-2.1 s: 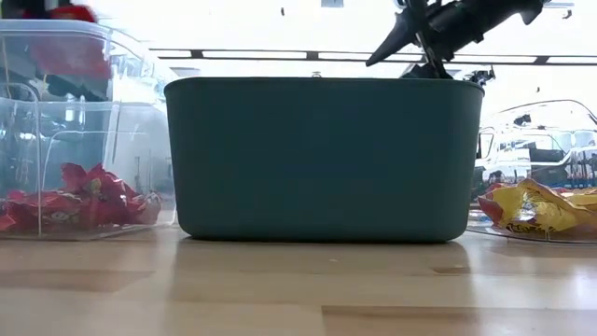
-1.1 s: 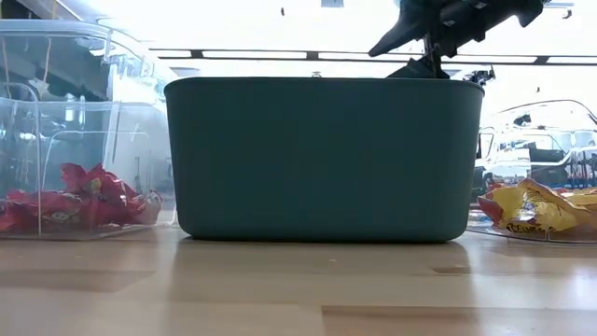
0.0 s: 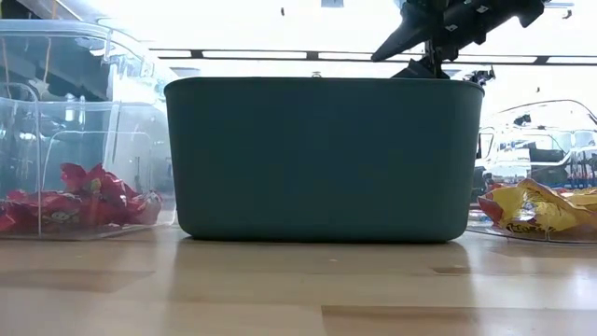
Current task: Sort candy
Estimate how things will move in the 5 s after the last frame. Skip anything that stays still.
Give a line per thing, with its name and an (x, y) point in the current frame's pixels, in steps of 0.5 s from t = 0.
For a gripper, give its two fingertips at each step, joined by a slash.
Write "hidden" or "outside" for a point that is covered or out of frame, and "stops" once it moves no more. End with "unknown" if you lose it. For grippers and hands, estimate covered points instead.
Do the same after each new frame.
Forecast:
crumpled red candy packet: hidden hidden hidden hidden hidden hidden hidden hidden hidden (221, 37) (120, 110)
robot's left gripper: outside outside outside (90, 67)/(89, 48) (221, 60)/(231, 48) (226, 82)/(241, 71) (225, 84)/(239, 72) (216, 74)/(230, 63) (210, 29)/(222, 16) (212, 35)/(225, 21) (222, 26)/(230, 8)
robot's right gripper: (373, 62)/(380, 89) (373, 64)/(380, 90) (372, 64)/(380, 90) (367, 55)/(376, 83) (392, 89)/(413, 95) (441, 177)/(462, 173) (444, 211)/(464, 207) (452, 213)/(456, 212) (354, 120)/(355, 120) (231, 29)/(231, 29) (133, 47)/(136, 54)

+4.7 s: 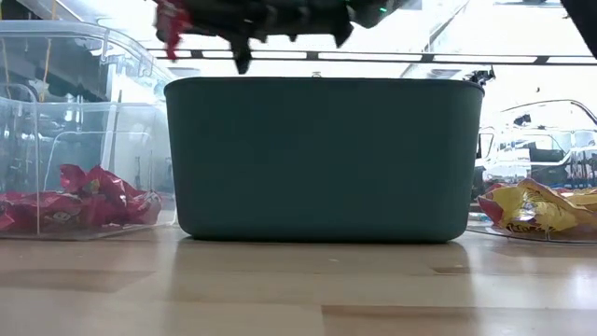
crumpled red candy packet: (172, 23) (86, 168) (67, 174) stops
robot's left gripper: (216, 33)/(227, 18) (222, 17)/outside (212, 26)/(221, 9) (162, 115)/(179, 120) (142, 171)/(161, 178) (127, 190)/(149, 194) (118, 188)/(140, 191) (116, 194)/(137, 197) (122, 201)/(128, 202) (143, 161)/(143, 161) (147, 180)/(150, 180)
robot's right gripper: (179, 9)/(179, 9) (122, 39)/(138, 62) (248, 93)/(253, 105) (361, 96)/(369, 112) (387, 81)/(397, 105) (388, 79)/(398, 104) (388, 80)/(398, 104) (391, 84)/(399, 106) (399, 91)/(407, 112) (401, 92)/(408, 113) (389, 83)/(397, 105)

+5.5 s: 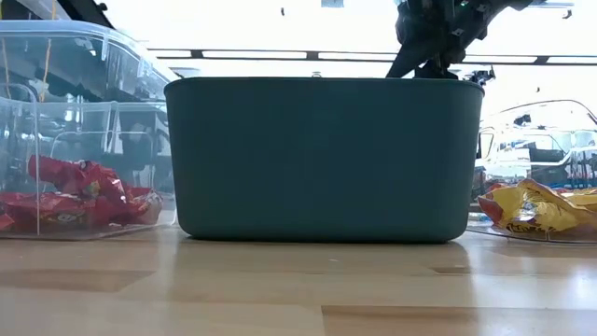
robot's left gripper: (133, 197)/(152, 198) (138, 211)/(158, 213) (217, 141)/(219, 140) (241, 33)/(241, 32) (263, 54)/(257, 39) (186, 101)/(190, 98) (123, 171)/(142, 171) (120, 187)/(139, 188) (129, 197)/(145, 200) (147, 211)/(147, 211) (140, 180)/(140, 180)
robot's right gripper: (389, 83)/(397, 105) (390, 84)/(398, 106) (385, 79)/(393, 102) (357, 51)/(366, 77) (355, 53)/(366, 79) (355, 57)/(366, 81) (355, 61)/(366, 83) (356, 65)/(366, 86) (360, 69)/(370, 91) (370, 77)/(379, 99) (371, 78)/(378, 99)

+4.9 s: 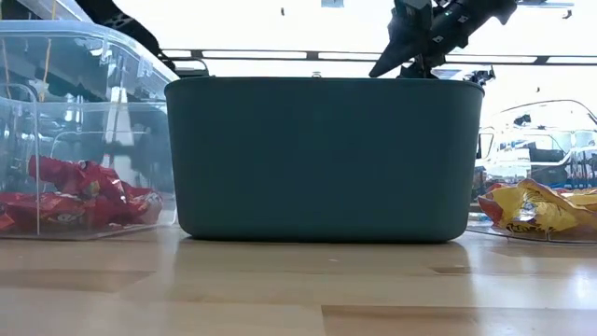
crumpled red candy packet: (67, 174) (67, 174) (67, 174) (67, 174) (35, 155) (10, 169) (2, 183) stops
clear plastic bin: (78, 131) (78, 131) (78, 131) (78, 131) (65, 117) (44, 118) (34, 121) stops
robot's left gripper: (157, 189)/(157, 189) (138, 192)/(138, 192) (131, 215)/(131, 215) (144, 194)/(144, 194) (124, 173)/(124, 173) (106, 179)/(106, 179) (183, 151)/(183, 151) (157, 156)/(157, 156) (136, 190)/(136, 190) (144, 199)/(144, 199) (145, 199)/(145, 199)
robot's right gripper: (371, 79)/(379, 99) (367, 74)/(376, 97) (368, 72)/(378, 97) (370, 71)/(380, 97) (369, 74)/(378, 98) (365, 78)/(378, 101) (354, 63)/(366, 89) (348, 65)/(358, 89) (369, 85)/(373, 105) (372, 92)/(377, 111) (372, 94)/(379, 113)

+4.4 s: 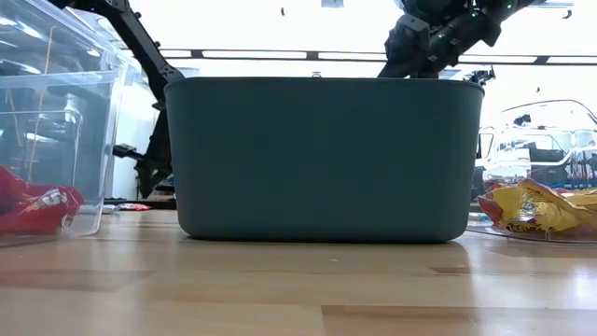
flat red candy packet: (132, 207) (132, 207) (131, 207) (135, 207) (146, 208) (158, 208) (175, 210) (156, 213) (137, 214) stops
clear plastic bin: (34, 121) (36, 121) (38, 121) (40, 122) (43, 122) stops
robot's left gripper: (142, 196)/(142, 196) (144, 199)/(144, 199) (149, 201)/(149, 201) (134, 198)/(134, 198) (137, 204)/(137, 204) (151, 213)/(151, 213) (175, 218)/(175, 218) (184, 188)/(184, 188) (223, 115)/(223, 115) (155, 143)/(154, 139) (150, 164)/(135, 164)
robot's right gripper: (372, 92)/(377, 111) (372, 93)/(379, 113) (374, 93)/(380, 113) (375, 94)/(380, 113) (377, 96)/(383, 116) (385, 101)/(390, 120) (387, 101)/(390, 120) (381, 96)/(386, 116) (376, 92)/(386, 116) (375, 101)/(387, 121) (389, 111)/(399, 130)

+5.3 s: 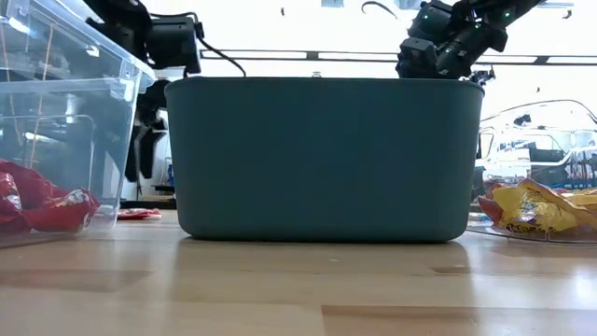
flat red candy packet: (137, 214) (137, 214) (147, 203) (198, 71) (141, 105) (84, 139) (43, 167) (65, 174) (87, 180) (95, 183) (95, 183)
crumpled red candy packet: (9, 180) (9, 180) (9, 180) (9, 180) (9, 181) (9, 181) (12, 181) (24, 179) (36, 176) (41, 175) (41, 175)
clear plastic bin: (47, 123) (47, 123) (47, 123) (47, 123) (47, 123) (47, 123) (48, 123) (58, 125) (67, 126) stops
robot's left gripper: (146, 178)/(133, 181) (147, 206)/(134, 215) (160, 200)/(160, 200) (206, 57)/(206, 57) outside (39, 38)/(38, 35) (62, 77)/(46, 61) (55, 114)/(54, 113) (109, 119)/(109, 119) (106, 62)/(106, 62) (262, 81)/(262, 81)
robot's right gripper: (391, 113)/(400, 131) (391, 114)/(400, 131) (392, 114)/(400, 131) (386, 110)/(394, 127) (381, 106)/(390, 123) (381, 106)/(390, 123) (381, 106)/(390, 123) (382, 106)/(390, 124) (382, 106)/(390, 124) (383, 98)/(390, 116) (374, 88)/(381, 109)

